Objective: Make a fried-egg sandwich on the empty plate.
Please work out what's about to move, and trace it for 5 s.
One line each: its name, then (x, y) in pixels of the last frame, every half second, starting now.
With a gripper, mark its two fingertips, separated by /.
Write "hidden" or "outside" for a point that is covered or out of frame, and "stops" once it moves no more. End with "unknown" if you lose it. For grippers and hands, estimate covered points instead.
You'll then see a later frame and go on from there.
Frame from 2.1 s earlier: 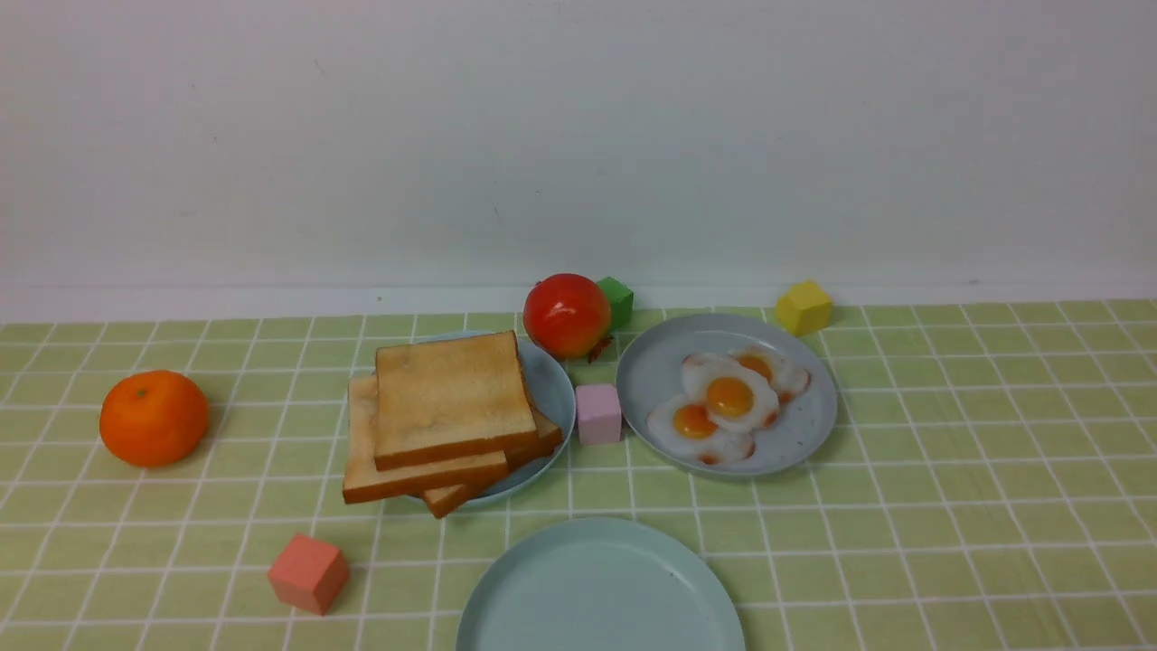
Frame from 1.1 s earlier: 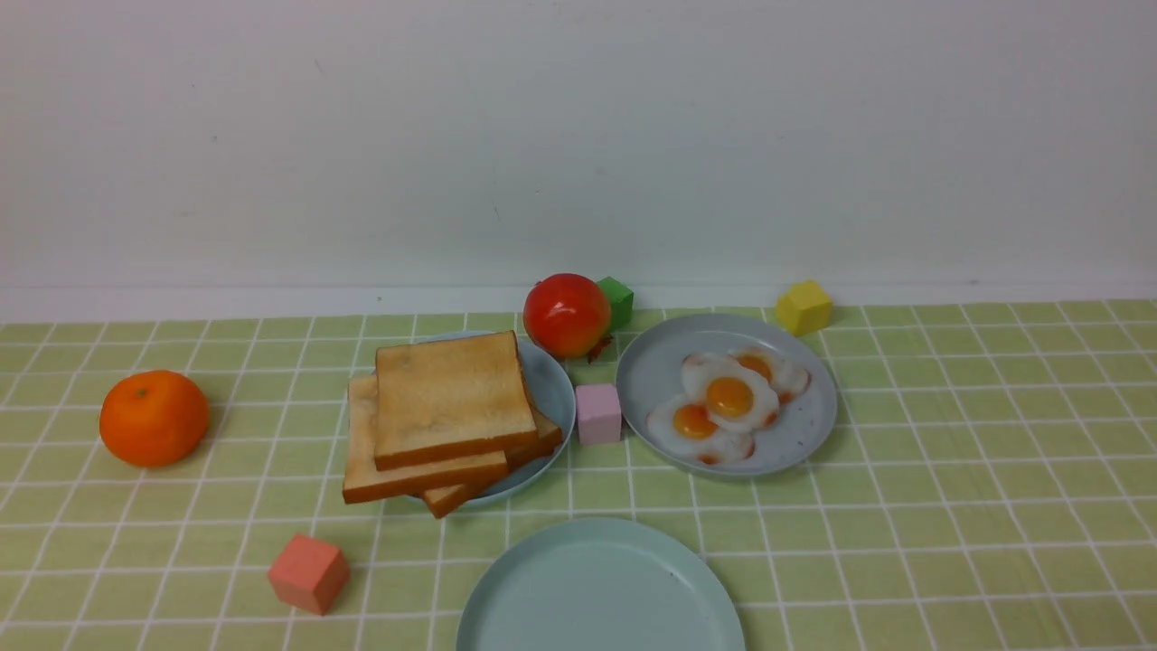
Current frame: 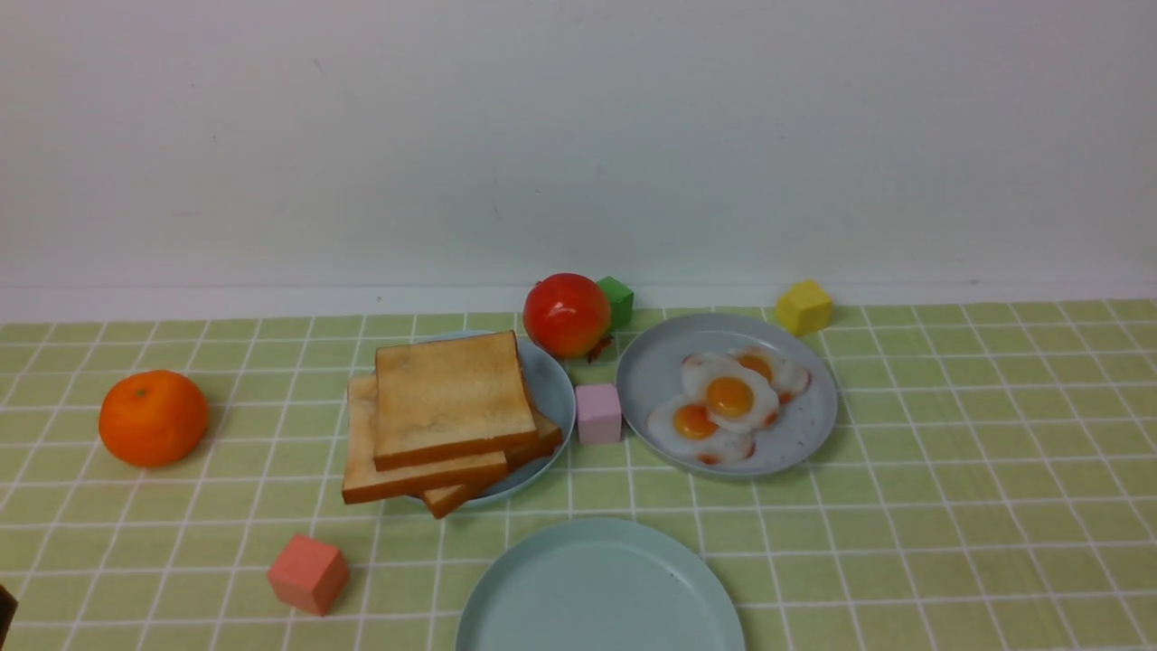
toast slice: (452, 398) (452, 398) (452, 398) (452, 398) (452, 398) (452, 398) (499, 474) (577, 600) (593, 626) stops
robot's left gripper: outside outside (85, 411)/(125, 384) (295, 398)/(330, 375) (352, 400)/(402, 376) (388, 398)/(393, 396) (460, 423)/(460, 423) (514, 637)/(525, 633) (521, 576)/(599, 566) (532, 350)/(532, 350) (520, 358)/(520, 358)
robot's right gripper: outside outside outside (983, 461)/(1019, 461) (971, 439)/(1005, 436) (970, 439)/(1005, 436) (969, 438)/(1003, 435) (969, 447)/(1003, 444) (951, 453)/(984, 452) (840, 344)/(882, 364) (758, 370)/(799, 401)

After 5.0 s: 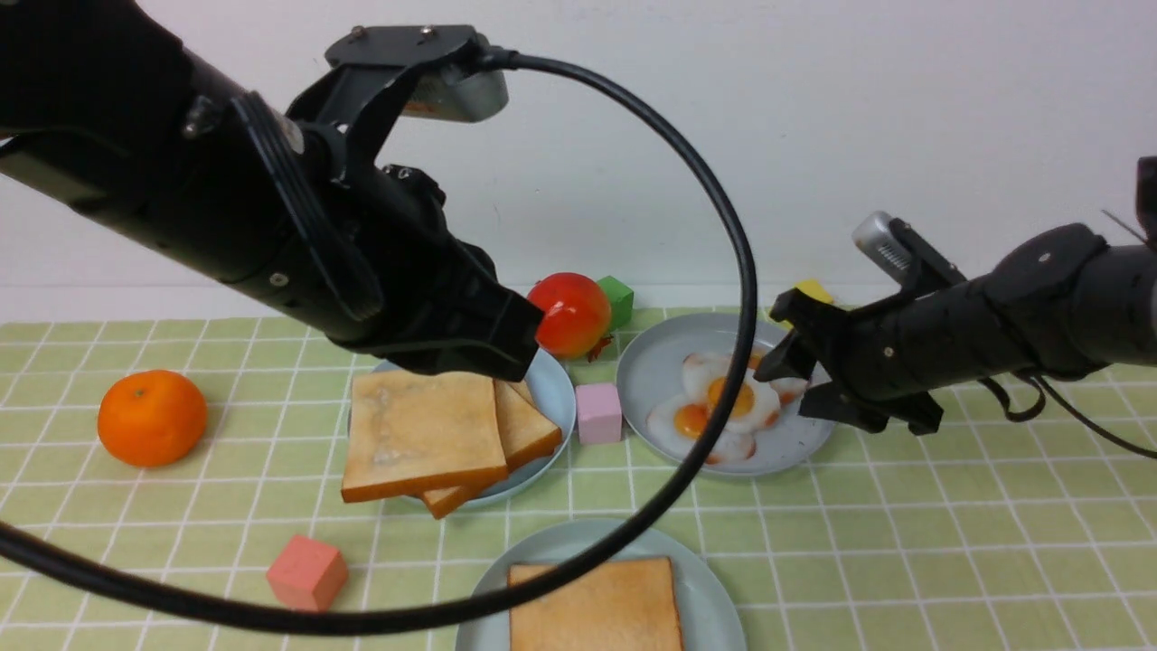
fried egg: (729, 392) (721, 388) (715, 373) (686, 372) (606, 584) (591, 622) stops
toast slice: (425, 432) (420, 431) (419, 430) (419, 430) (419, 430) (419, 430) (419, 430) (419, 430) (419, 429) (437, 400) (522, 451)
robot's left gripper: (520, 358)/(520, 358) (511, 359)/(511, 359) (488, 415)/(488, 415) (355, 463)/(355, 463) (327, 625)/(328, 625) (327, 629)/(330, 630) (277, 392)/(280, 391) (294, 404)/(309, 395) (340, 455)/(381, 433) (355, 435)/(361, 433) (495, 508)/(501, 506)
robot's right gripper: (758, 370)/(799, 401) (748, 393)/(774, 420) (756, 403)/(764, 412) (762, 292)/(769, 299) (650, 588)/(659, 591) (645, 555)/(691, 568) (978, 405)/(1037, 398) (1023, 504)/(1023, 504) (1005, 509)/(1006, 507) (1028, 508)/(1030, 505) (1047, 507)/(1050, 502)

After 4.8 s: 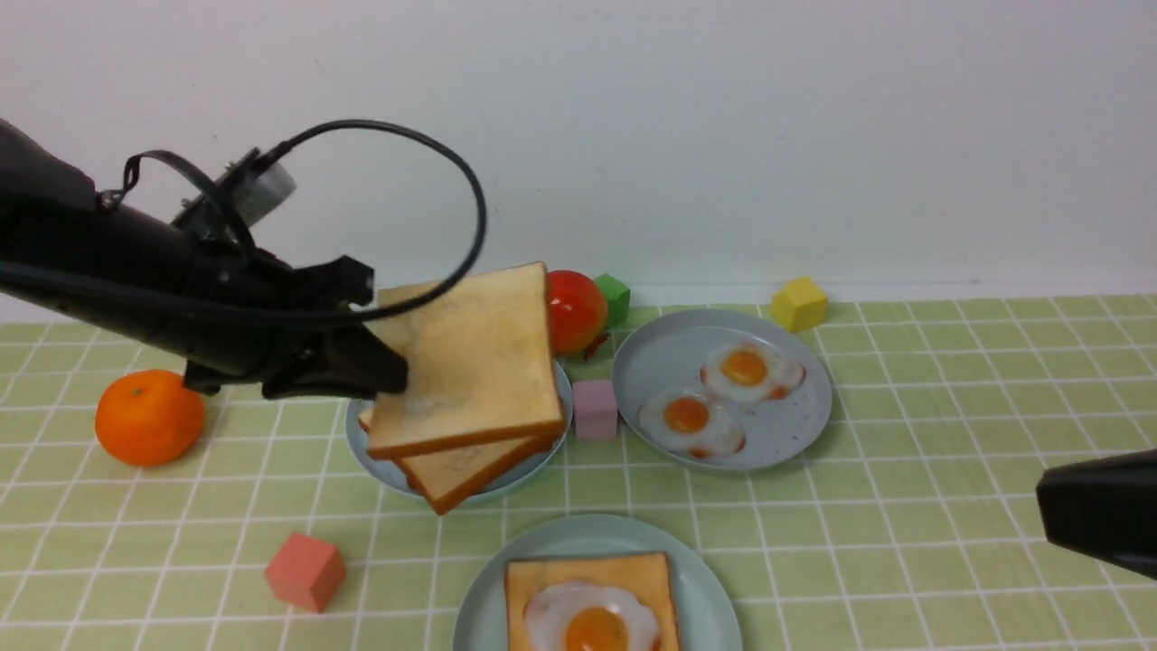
toast slice: (463, 360) (611, 588) (611, 594) stops
robot's left gripper: (397, 386)/(402, 384) (541, 609)/(547, 608) (526, 633)/(558, 626) (408, 621)/(473, 625) outside outside (11, 598)/(11, 598) outside outside stops
robot's right gripper: (1046, 508)/(1049, 503) (1042, 501)/(1047, 495) (1088, 473)/(1097, 467) outside outside outside outside outside outside outside outside

